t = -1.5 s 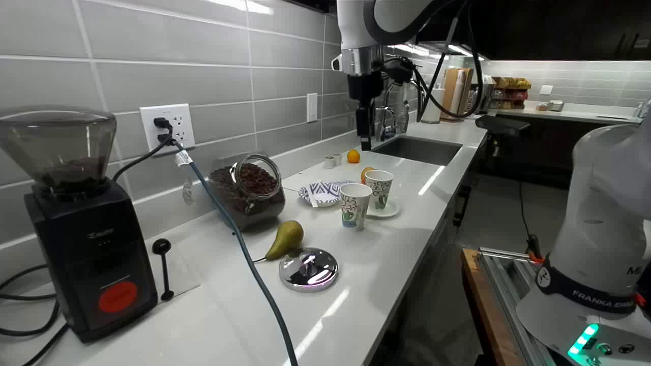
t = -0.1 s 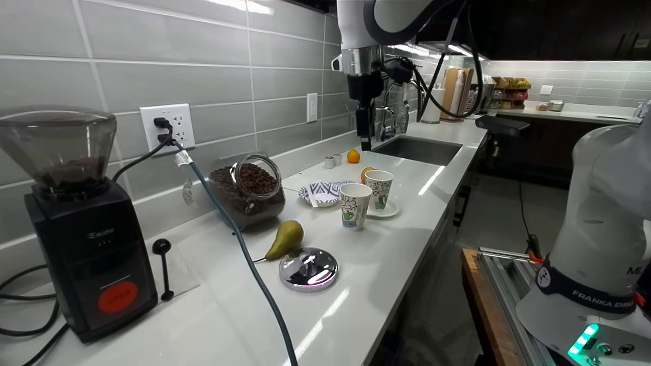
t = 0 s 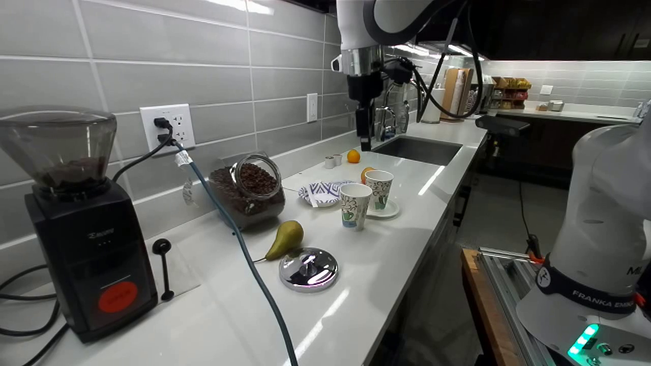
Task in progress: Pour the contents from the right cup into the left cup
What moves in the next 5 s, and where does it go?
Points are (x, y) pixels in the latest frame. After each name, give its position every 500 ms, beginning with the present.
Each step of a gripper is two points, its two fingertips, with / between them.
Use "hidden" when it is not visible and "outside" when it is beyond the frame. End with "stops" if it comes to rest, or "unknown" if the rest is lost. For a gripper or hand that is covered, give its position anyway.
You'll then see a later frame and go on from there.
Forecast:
patterned paper cup: (378, 190) (378, 190) (378, 190) (378, 190) (378, 190) (378, 190) (378, 190) (379, 190) (380, 193) (380, 193) (381, 176)
gripper: (371, 135)/(366, 149) (371, 143)/(363, 157) (386, 151)/(376, 162) (391, 157)/(386, 168) (389, 159)/(385, 169) (385, 166)/(388, 177) (380, 177)/(386, 189) (382, 190)/(385, 196) (383, 193)/(384, 194) (382, 193)/(382, 193) (384, 176)/(384, 177)

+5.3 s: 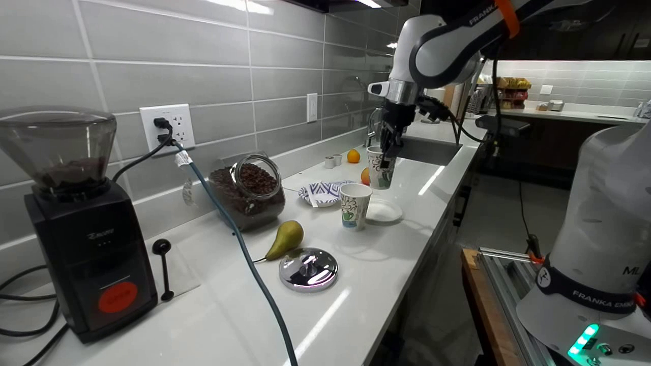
patterned paper cup: (380, 168) (374, 156) (351, 149) (339, 147) (341, 150) (343, 151) (343, 149) (346, 150) (353, 156) (357, 163) (356, 167)
gripper: (384, 166)/(384, 166) (377, 152)/(377, 152) (348, 143)/(348, 143) (340, 138)/(340, 137) (345, 143)/(345, 142) (346, 144)/(346, 144) (346, 141)/(346, 141) (352, 140)/(352, 139) (358, 147)/(359, 146) (363, 154)/(363, 154) (363, 159)/(363, 158)

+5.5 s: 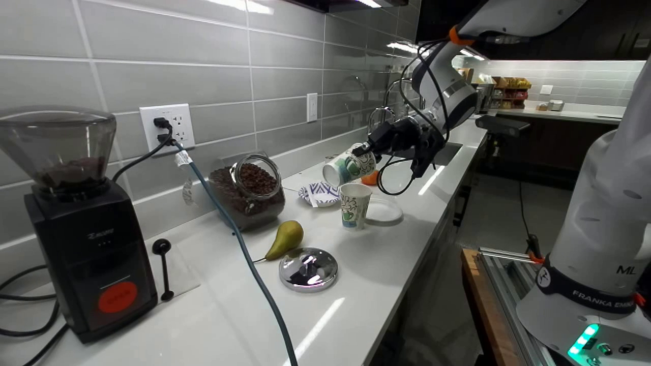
patterned paper cup: (350, 166) (345, 165) (341, 165) (338, 162) (337, 160) (337, 160) (337, 158) (336, 153) (336, 149) (337, 145) (338, 141)
gripper: (356, 157)/(356, 157) (349, 155)/(349, 155) (348, 156)/(348, 155) (346, 153)/(346, 153) (344, 150)/(345, 149) (344, 150)/(345, 149) (344, 148)/(345, 147) (345, 143)/(345, 142) (345, 139)/(346, 139) (347, 137)/(347, 136) (348, 132)/(349, 131)

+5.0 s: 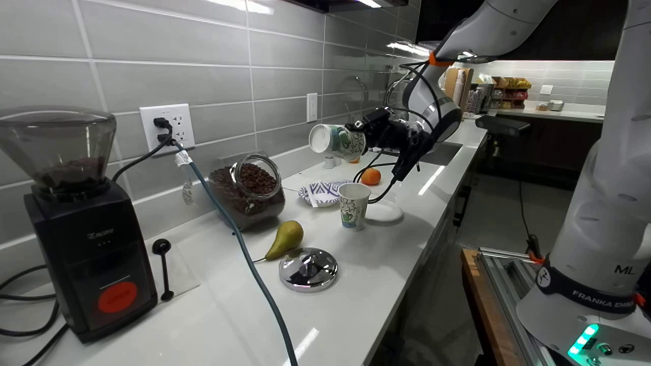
patterned paper cup: (338, 141) (338, 145) (341, 155) (356, 154) (379, 150) (396, 149) (402, 152) (403, 163) (403, 174) (398, 177) (389, 174)
gripper: (348, 132)/(349, 131) (348, 134)/(348, 133) (347, 150)/(347, 150) (357, 141)/(357, 140) (385, 142)/(385, 141) (404, 141)/(405, 141) (405, 144)/(405, 144) (410, 164)/(410, 165) (407, 175)/(407, 176) (404, 179)/(404, 179) (385, 172)/(385, 173)

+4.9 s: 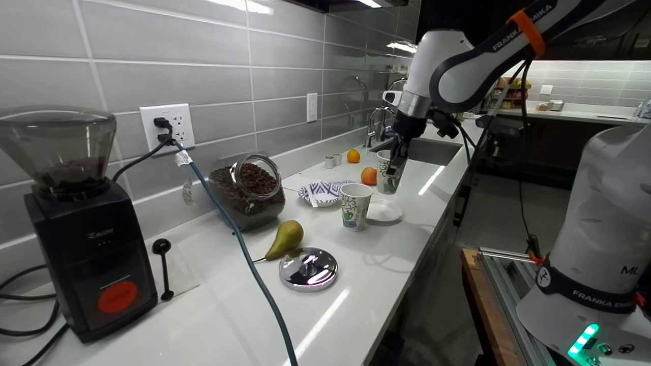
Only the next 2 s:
patterned paper cup: (390, 172) (386, 179) (382, 186) (382, 192) (382, 196)
gripper: (390, 172)/(390, 173) (381, 177)/(381, 178) (378, 185)/(378, 185) (382, 192)/(382, 192) (383, 194)/(384, 196)

